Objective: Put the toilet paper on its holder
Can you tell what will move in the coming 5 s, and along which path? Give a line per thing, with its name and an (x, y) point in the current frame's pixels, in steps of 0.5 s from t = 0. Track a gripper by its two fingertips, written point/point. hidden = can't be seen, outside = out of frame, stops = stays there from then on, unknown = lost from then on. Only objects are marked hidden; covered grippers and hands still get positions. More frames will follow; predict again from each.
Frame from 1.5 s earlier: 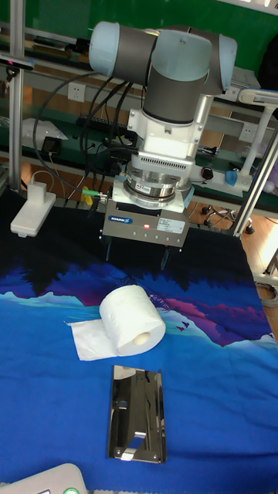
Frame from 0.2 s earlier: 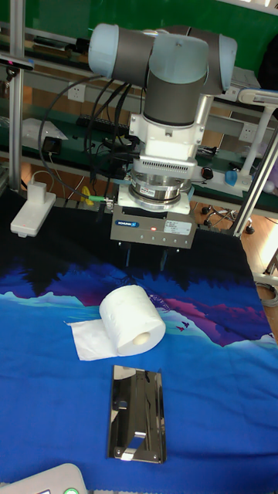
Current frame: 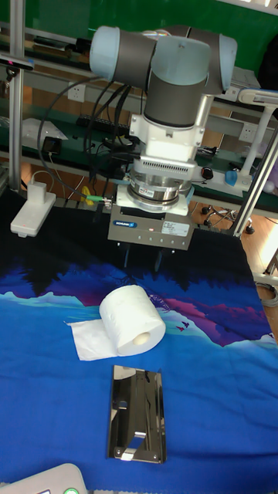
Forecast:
Schunk two-finger gripper: (125, 267)/(156, 271) (129, 271)/(147, 274) (134, 276)/(137, 277) (140, 278)/(143, 279) (146, 280)/(150, 280) (151, 281)/(155, 281) (150, 279)/(154, 280) (150, 277)/(153, 278) (148, 271)/(152, 271) (146, 269)/(149, 269) (144, 270)/(148, 270)

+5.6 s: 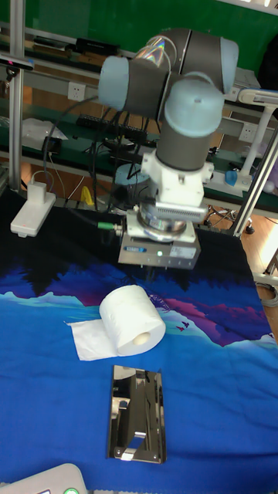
white toilet paper roll: (131, 321) (131, 321) (131, 321) (131, 321) (131, 321) (130, 320) (129, 317) (128, 314) (128, 311) (128, 310) (129, 309)
Schunk two-finger gripper: (148, 280)/(151, 281) (150, 308)/(153, 308) (152, 335)/(156, 335) (154, 344)/(157, 345) (157, 340)/(160, 340) (157, 333)/(160, 333) (155, 322)/(159, 323) (152, 311)/(155, 312) (148, 301)/(152, 301) (149, 296)/(153, 296) (150, 291)/(153, 291)

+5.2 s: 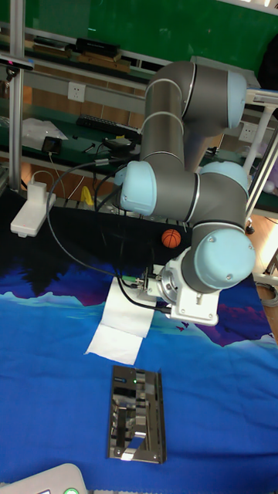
Schunk two-finger gripper: (150, 289)/(154, 289) (151, 286)/(154, 287) (148, 283)/(151, 284) (146, 281)/(150, 282) (150, 282)/(154, 283) (145, 290)/(149, 290) (135, 302)/(138, 303) (124, 315)/(128, 315) (121, 313)/(138, 314) (117, 311)/(150, 313) (114, 308)/(163, 312)

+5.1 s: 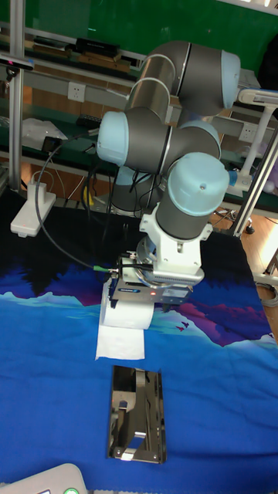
Schunk two-finger gripper: (113, 308)/(165, 311) (110, 307)/(162, 310) (108, 306)/(159, 309) (106, 305)/(156, 309) (104, 305)/(155, 309) (103, 305)/(153, 309) (103, 305)/(153, 309) stops

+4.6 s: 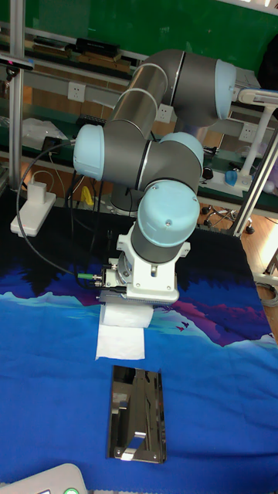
white toilet paper roll: (127, 303) (127, 303) (127, 304) (127, 303) (128, 304) (129, 304) (129, 304) (131, 301) (132, 299) (132, 298) (133, 297)
Schunk two-finger gripper: (104, 303)/(152, 307) (104, 304)/(152, 308) (104, 304)/(152, 308) (106, 303)/(153, 306) (106, 303)/(153, 306) (107, 303)/(154, 307) (107, 303)/(154, 306) (108, 298)/(156, 302) (110, 295)/(157, 298) (110, 292)/(157, 295) (111, 289)/(158, 293)

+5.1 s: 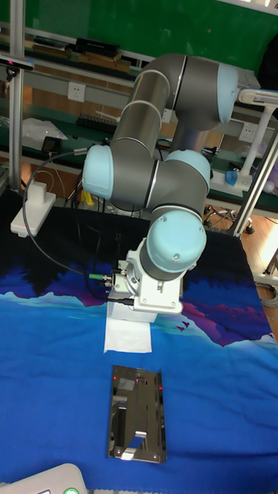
white toilet paper roll: (133, 297) (132, 298) (133, 298) (134, 298) (134, 297) (134, 295) (132, 294) (128, 291) (129, 293) (131, 297) (132, 300)
Schunk two-finger gripper: (111, 289)/(158, 292) (110, 292)/(156, 296) (110, 293)/(157, 297) (111, 294)/(158, 298) (111, 293)/(158, 298) (111, 292)/(158, 296) (109, 290)/(156, 294) (105, 287)/(153, 292) (105, 291)/(154, 295) (106, 296)/(157, 301) (107, 300)/(159, 305)

